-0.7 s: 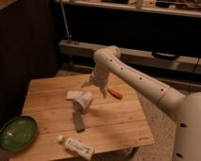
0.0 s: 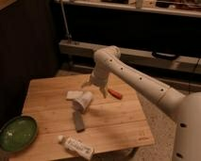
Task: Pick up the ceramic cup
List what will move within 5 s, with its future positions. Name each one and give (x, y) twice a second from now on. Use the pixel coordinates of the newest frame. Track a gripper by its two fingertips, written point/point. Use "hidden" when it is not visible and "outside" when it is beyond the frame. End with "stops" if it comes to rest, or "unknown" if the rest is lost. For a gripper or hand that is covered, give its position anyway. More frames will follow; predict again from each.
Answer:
robot's right gripper: (102, 97)/(83, 89) (102, 97)/(83, 89) (102, 97)/(83, 89) (102, 97)/(83, 89) (102, 97)/(83, 89) (103, 99)/(83, 91) (104, 100)/(83, 92) (104, 101)/(83, 93) (105, 101)/(84, 93) (105, 101)/(84, 94) (106, 102)/(85, 95)

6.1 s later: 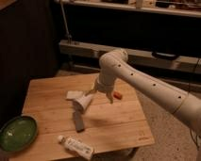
robot's right gripper: (109, 103)/(87, 97) (103, 101)/(81, 94) (92, 99)/(73, 90) (91, 102)/(73, 93) (91, 104)/(74, 95) (91, 106)/(74, 97) (91, 107)/(74, 99) (91, 108)/(74, 100) (89, 109)/(73, 101) (89, 110)/(73, 101) (83, 107)/(78, 104)

